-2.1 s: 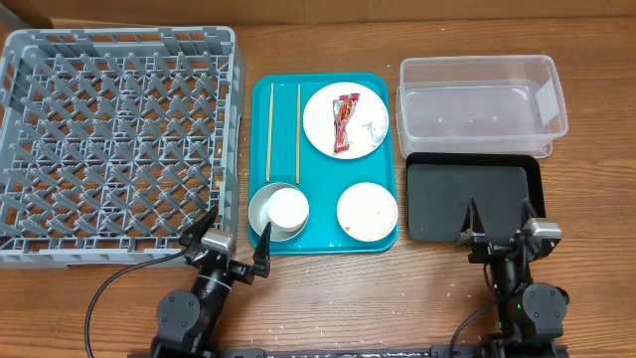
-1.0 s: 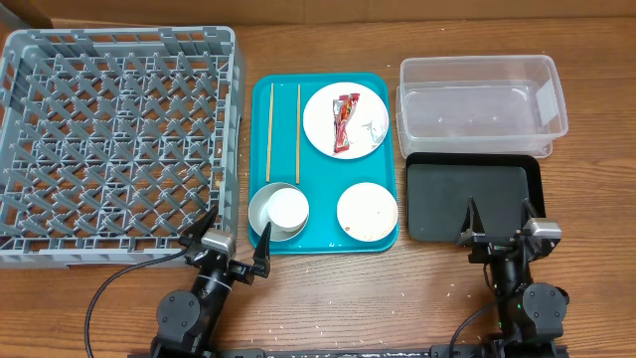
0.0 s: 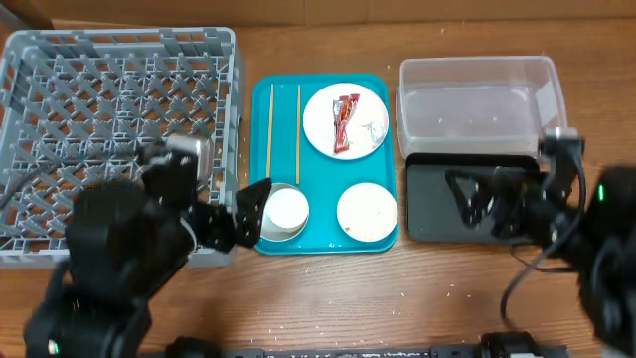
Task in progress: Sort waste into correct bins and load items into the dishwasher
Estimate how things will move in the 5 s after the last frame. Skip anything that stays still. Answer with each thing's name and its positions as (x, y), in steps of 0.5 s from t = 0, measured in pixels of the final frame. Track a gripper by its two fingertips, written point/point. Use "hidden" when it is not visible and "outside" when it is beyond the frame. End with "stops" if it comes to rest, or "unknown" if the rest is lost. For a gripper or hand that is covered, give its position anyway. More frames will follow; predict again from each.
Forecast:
red wrapper: (344, 121) (344, 121) (344, 121) (351, 115) (388, 82) (425, 49) hidden (451, 112) (449, 114) (455, 113) (458, 111)
crumpled white napkin: (371, 132) (371, 132) hidden hidden hidden (371, 132) (371, 132) hidden hidden (419, 119) (420, 115)
robot's left gripper: (207, 167)/(266, 181) (216, 162)/(273, 168) (208, 162)/(265, 162) (225, 158)/(278, 153) (150, 158)/(221, 150) (130, 186)/(203, 176) stops
robot's right gripper: (448, 173)/(494, 170) (362, 166)/(404, 160) (320, 121)/(348, 114) (329, 129)/(349, 126) (335, 134)/(335, 134) (429, 89)/(429, 89) (339, 117)/(369, 109) (363, 136)/(378, 131) (373, 94)/(374, 94) (402, 105)/(433, 107) (298, 204)/(322, 198)

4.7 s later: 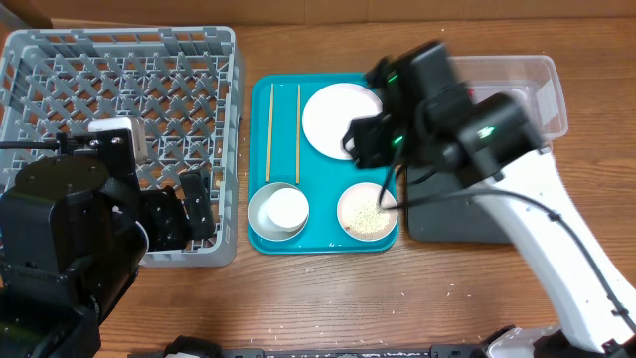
white cup: (287, 208) (287, 208) (304, 185) (328, 168) (323, 167) (320, 161) (318, 157) (302, 149) (194, 191) (140, 228) (144, 231)
robot's left gripper: (130, 186)/(203, 175) (130, 186)/(203, 175) (130, 186)/(203, 176) (143, 167)/(214, 157) (257, 134)/(277, 133) (307, 148)/(302, 160) (315, 157)/(313, 169) (312, 159)/(318, 168) (132, 201)/(170, 175) (134, 227)/(166, 200) (166, 173)/(193, 160)
robot's right gripper: (345, 149)/(372, 143) (307, 209)/(319, 206) (317, 211)/(317, 211) (358, 162)/(358, 162) (358, 158)/(358, 158) (345, 142)/(345, 142) (344, 143)/(344, 142) (342, 142)/(343, 136) (379, 174)/(403, 170) (385, 186)/(410, 182) (365, 181)/(387, 178)

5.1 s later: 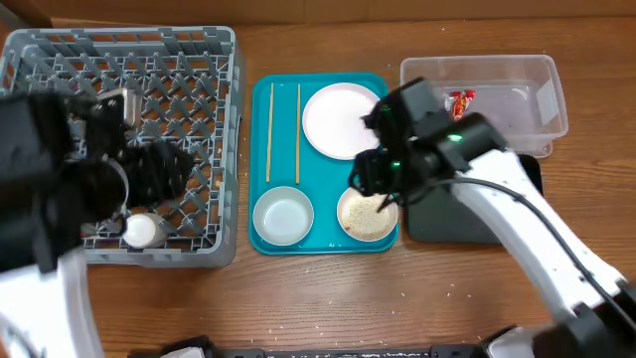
pale pink bowl: (367, 212) (371, 211) (407, 183) (438, 165) (447, 169) (429, 180) (385, 196) (344, 204) stops
rice: (367, 216) (371, 215) (411, 190) (449, 189) (462, 204) (462, 203) stops
white plate: (345, 120) (345, 120) (345, 120) (345, 120) (345, 120) (345, 120) (345, 120) (345, 120) (345, 120) (344, 125) (347, 134)
robot's left gripper: (157, 169)/(190, 159) (134, 195)/(200, 194) stops
robot's right gripper: (352, 185)/(374, 181) (342, 214)/(345, 214) (367, 170)/(367, 170) (440, 171)/(440, 171) (452, 164)/(452, 164) (449, 168)/(449, 168) (368, 187)/(368, 187) (324, 211)/(351, 198) (309, 143)/(333, 131) (319, 160)/(323, 158) (310, 156)/(329, 147)

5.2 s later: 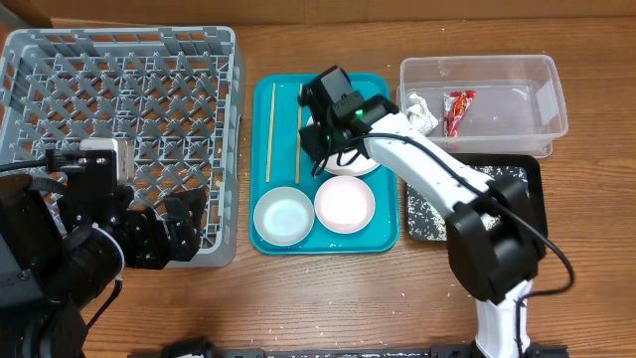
wooden chopstick: (299, 134) (299, 134) (299, 134) (299, 134) (299, 134) (299, 134) (299, 134) (299, 134) (297, 134) (275, 131) (205, 123)
robot's left gripper: (134, 195)/(200, 194) (134, 195)/(200, 194) (134, 195)/(200, 194) (134, 195)/(200, 194) (134, 195)/(200, 195) (134, 195)/(200, 195) (155, 158)/(215, 164) (283, 148)/(317, 148) (291, 161)/(303, 159) (273, 141)/(273, 141) (187, 128)/(188, 128)
robot's right gripper: (304, 146)/(320, 138) (289, 148)/(324, 136) (424, 166)/(491, 146) (490, 173)/(553, 177) (487, 195)/(542, 203) stops

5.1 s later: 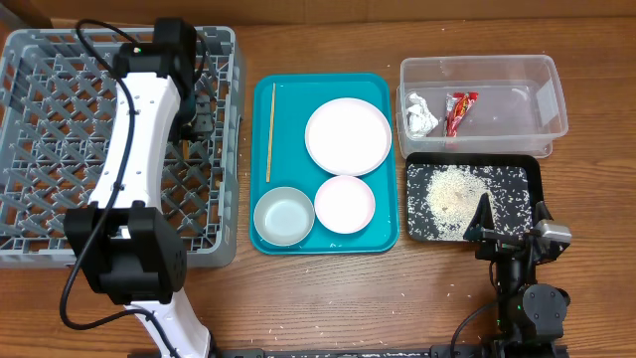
pale pink bowl: (344, 204) (344, 204) (344, 204) (344, 204) (344, 204) (344, 204) (344, 204) (344, 204) (344, 204) (344, 187) (344, 161)
wooden chopstick: (270, 132) (270, 132) (270, 132) (270, 132) (270, 138) (222, 123) hidden hidden hidden hidden hidden
robot's left gripper: (186, 134)/(186, 134) (210, 162)/(212, 162) (227, 116)/(264, 115) (265, 140)/(277, 139) (268, 160)/(269, 160) (208, 115)/(208, 115) (209, 155)/(222, 154) (245, 110)/(282, 110) (317, 171)/(335, 173) (326, 194)/(326, 194) (243, 135)/(243, 135)

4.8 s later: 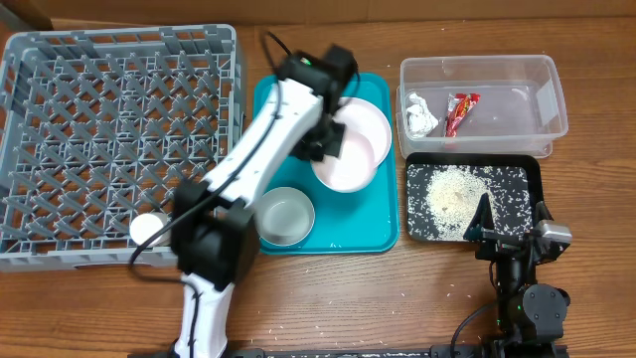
pale pink bowl: (344, 161) hidden (151, 119) (169, 118) (174, 119) (168, 121) (160, 121) (176, 130) (204, 152) (210, 157) (210, 157)
robot's left gripper: (312, 155)/(312, 155) (150, 122)/(150, 122) (134, 128)/(134, 128) (155, 123)/(156, 123) (159, 114)/(159, 115) (148, 121)/(148, 121) (140, 115)/(140, 116) (163, 121)/(170, 124) (164, 121)/(215, 118) (259, 199)/(290, 196) (263, 219)/(264, 219)

